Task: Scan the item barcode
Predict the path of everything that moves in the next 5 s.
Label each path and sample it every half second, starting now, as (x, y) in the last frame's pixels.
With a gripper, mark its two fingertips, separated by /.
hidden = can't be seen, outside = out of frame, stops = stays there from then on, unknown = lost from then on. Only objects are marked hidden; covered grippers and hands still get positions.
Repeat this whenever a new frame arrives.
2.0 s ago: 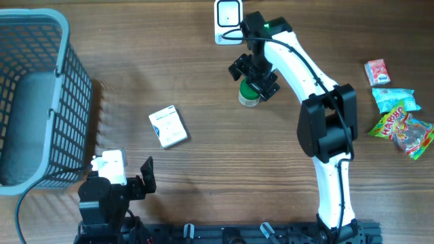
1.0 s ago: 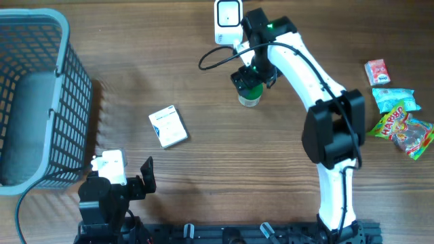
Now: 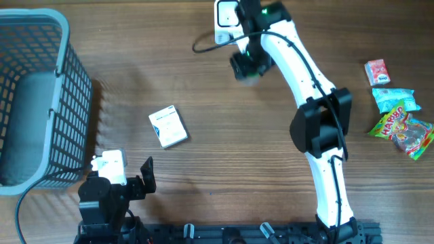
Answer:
green-lidded jar: (250, 70) (234, 43) (218, 16) (216, 11) hidden hidden (360, 62) (372, 76) (400, 89) (392, 83) (384, 76)
small red packet: (377, 72) (377, 72) (377, 72) (377, 72) hidden hidden (377, 72) hidden (389, 68) (391, 68) (394, 68)
light blue packet: (395, 100) (395, 100) (395, 100) (395, 100) (395, 100) (395, 100) (395, 100) (399, 103) (415, 121) stops
Haribo candy bag: (404, 131) (404, 131) (404, 131) (404, 131) (404, 131) (404, 131) (404, 131) (407, 136) (418, 159) stops
robot's right gripper: (237, 75)/(254, 68) (206, 16)/(225, 9) (204, 6)/outside (207, 13)/(225, 7) (245, 13)/(268, 9) (330, 30)/(352, 34) (352, 60)/(372, 66) (358, 76)/(378, 83) (382, 76)/(411, 92) (260, 39)/(289, 40) (164, 126)/(189, 110)

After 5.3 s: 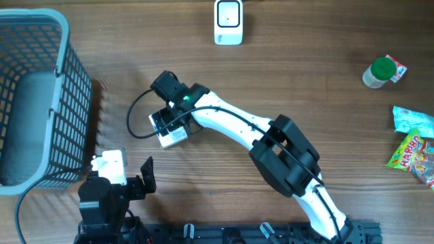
white and blue box: (168, 127) (166, 130) (164, 131) (164, 131) (172, 127) (199, 114) (213, 107) (213, 107) (212, 109) (210, 129) (212, 132)
robot's right gripper: (159, 126)/(186, 112) (162, 123)/(176, 116) (164, 119)/(164, 119) (145, 136)/(146, 136) (155, 141)/(155, 141) (186, 119)/(186, 119) (197, 91)/(197, 91) (230, 73)/(231, 73) (218, 83)/(218, 83) (197, 108)/(198, 108) (186, 144)/(198, 133)

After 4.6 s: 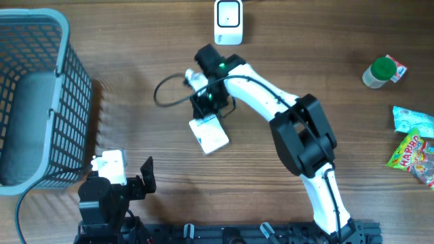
white and blue box: (209, 134) (216, 131) (229, 128) (229, 129) (222, 134) (215, 123) (190, 98) (164, 73) (139, 47) (134, 53) (151, 76)
robot's right gripper: (195, 120)/(196, 120) (184, 147)/(202, 132) (208, 129)/(232, 111) (212, 134)/(237, 119) (208, 134)/(229, 126) (200, 122)/(219, 110) (167, 83)/(180, 62) (151, 68)/(145, 35) (143, 64)/(129, 45) (134, 65)/(120, 57) (161, 92)/(140, 76)

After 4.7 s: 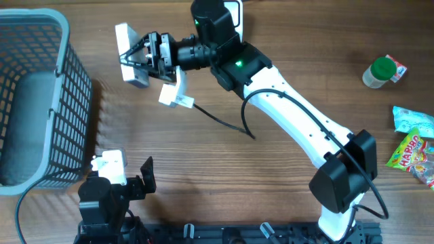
white and blue box: (132, 56) (163, 89) (190, 116) (201, 126) (201, 126) (201, 125) (199, 122) (185, 100) (162, 78) (160, 99) (161, 101)
robot's right gripper: (138, 71)/(122, 62) (174, 98)/(153, 77) (198, 137)/(193, 111) (193, 127)/(203, 100) (206, 129)/(208, 99) (211, 136)/(212, 107) (211, 132)/(211, 112) (202, 111)/(203, 92) (173, 71)/(165, 37) (171, 89)/(152, 73) (180, 104)/(163, 88)

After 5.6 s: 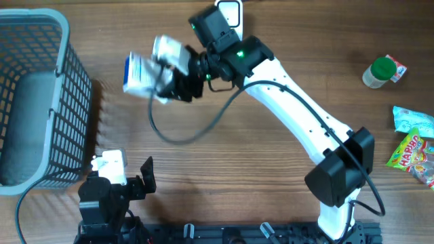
white and blue box: (146, 77) hidden hidden hidden (188, 45) (190, 46) (195, 53) (199, 66) (197, 66) (205, 69) (220, 40)
robot's right gripper: (159, 93)/(164, 72) (185, 5)/(201, 9) (170, 50)/(195, 60) (164, 32)/(195, 38) (174, 34)/(202, 41) (178, 51)/(196, 54) (196, 69)/(209, 69) (192, 88)/(221, 85) (189, 86)/(218, 84) (201, 88)/(216, 87) (200, 63)/(211, 68)

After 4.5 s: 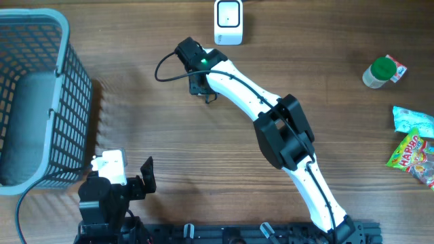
white and blue box: (205, 69) (220, 40) (235, 11) (231, 18) (232, 21) (279, 18) (326, 15) hidden (419, 96) (415, 95) (414, 94)
robot's right gripper: (201, 88)/(216, 87) (200, 63)/(211, 68) (228, 11)/(230, 15) (222, 23)/(224, 29) (223, 26)/(226, 34) (228, 17)/(226, 15) outside outside (426, 86)/outside (430, 67)/outside (425, 54)/outside

